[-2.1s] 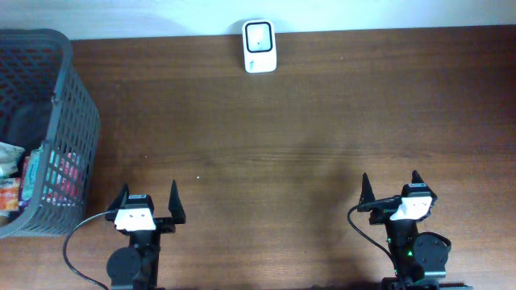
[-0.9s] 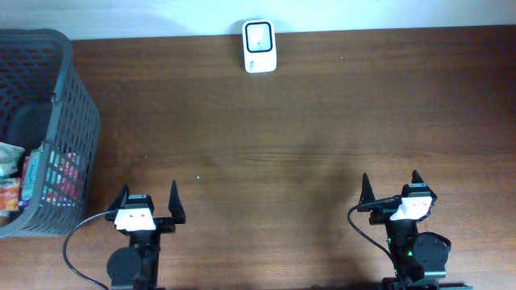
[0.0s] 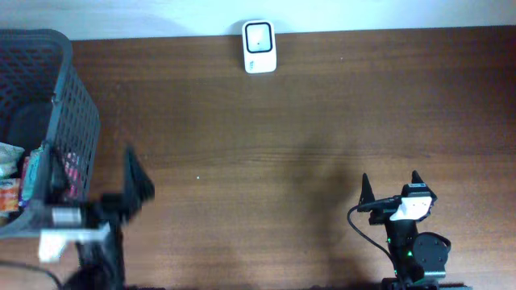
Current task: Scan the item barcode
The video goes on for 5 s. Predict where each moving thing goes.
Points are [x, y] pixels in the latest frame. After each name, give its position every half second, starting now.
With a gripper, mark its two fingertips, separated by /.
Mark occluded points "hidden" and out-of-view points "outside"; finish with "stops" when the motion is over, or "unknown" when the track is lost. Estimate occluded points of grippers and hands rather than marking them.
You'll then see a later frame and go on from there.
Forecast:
teal wipes packet: [39, 173] [39, 173] hidden hidden [53, 68] [261, 108] [281, 126] stops
red and purple packet: [51, 179] [51, 179] [51, 179] [51, 179] [51, 179] [51, 179] [51, 179] [51, 179] [51, 179] [43, 154] [22, 93]
left gripper: [52, 147]/[130, 145] outside outside [14, 161]/[39, 161] outside [238, 83]/[252, 79] [168, 12]/[192, 8] [99, 76]/[122, 75] [30, 140]/[53, 141] [18, 158]/[39, 160] outside

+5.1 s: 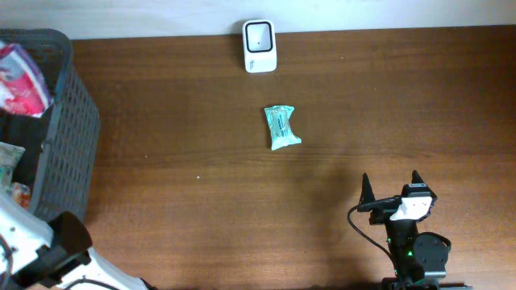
red and purple packet: [18, 81] [150, 108] [234, 126] [241, 126] stops
small teal tissue pack: [2, 175] [2, 175] [2, 175] [2, 175] hidden hidden hidden hidden [320, 81] [318, 115] [318, 117]
left gripper: outside outside [202, 74]/[213, 91] [95, 61]/[105, 80] [3, 136]/[20, 128] [27, 161]/[45, 159] [128, 127]/[146, 129] [229, 93]/[248, 100] [296, 57]/[315, 67] [223, 19]/[246, 22] [14, 123]/[41, 117]

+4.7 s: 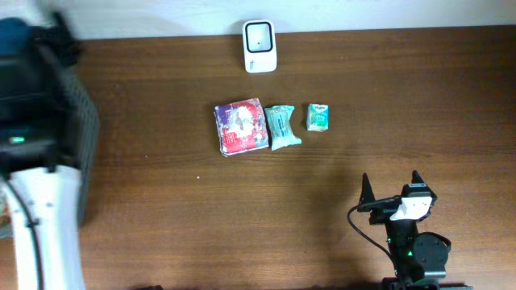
small orange tissue pack: [15, 199] [15, 199] [15, 199] [6, 133] [52, 96] [182, 104] [313, 113] [339, 114] stops
left gripper: [24, 24]/[60, 14] [6, 188]/[27, 185] [6, 192]/[27, 188] outside outside outside [339, 101]/[342, 122] [249, 120]/[255, 134] [136, 143]/[147, 149] [23, 166]/[39, 164] [0, 177]/[12, 176]

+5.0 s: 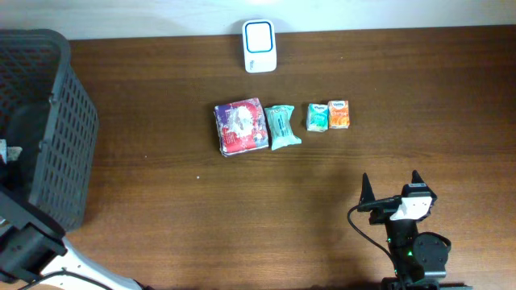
white tube with gold cap: [3, 180] [45, 34] [197, 110] [199, 119] [201, 125] stops
left gripper: [0, 177]/[12, 176] [28, 39]/[42, 24] [189, 109]/[204, 107] [164, 81]/[174, 104] [139, 61]/[149, 98] [116, 51]/[132, 89] [102, 46]/[121, 84] stops
right gripper: [364, 173]/[414, 171] [364, 173]/[414, 171] [364, 173]/[414, 171] [364, 173]/[414, 171] [364, 173]/[414, 170] [363, 173]/[414, 169] [336, 188]/[382, 162] [371, 162]/[437, 134] [343, 143]/[326, 118] [345, 129]/[330, 111] [347, 114]/[334, 104]

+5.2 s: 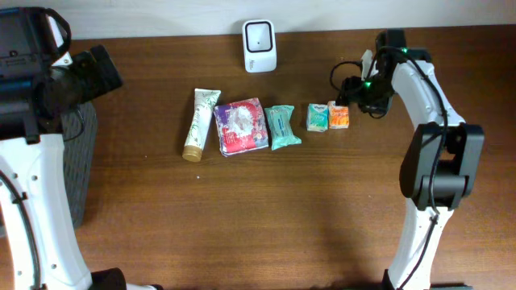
small orange tissue pack: [339, 114] [335, 116] [320, 117] [292, 116] [277, 109] hidden hidden hidden [506, 133] stops
right gripper: [348, 108]/[336, 101] [340, 121]/[335, 112] [325, 122]/[322, 116] [299, 120]/[295, 115] [283, 113]/[280, 107] [275, 79]/[274, 72] [269, 39]/[271, 31] [344, 59]/[348, 50] [474, 119]/[479, 109] [379, 92]/[369, 85] [325, 113]/[313, 105]

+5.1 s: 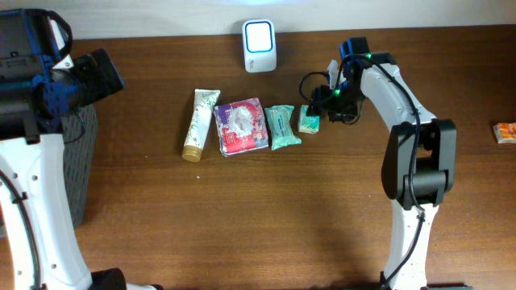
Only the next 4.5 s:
small teal tissue pack: [309, 119] [301, 125] [310, 107] [347, 137] [343, 136] [323, 129] [325, 131] [342, 138] [345, 135] [328, 117]
right gripper: [319, 120]/[307, 112] [302, 129]/[299, 120] [316, 110]/[308, 103] [361, 133]/[338, 126] [334, 134]/[317, 133] [321, 130]/[312, 125] [334, 129]/[323, 123] [364, 130]/[343, 124] [370, 128]/[348, 121] [336, 119]/[330, 113]

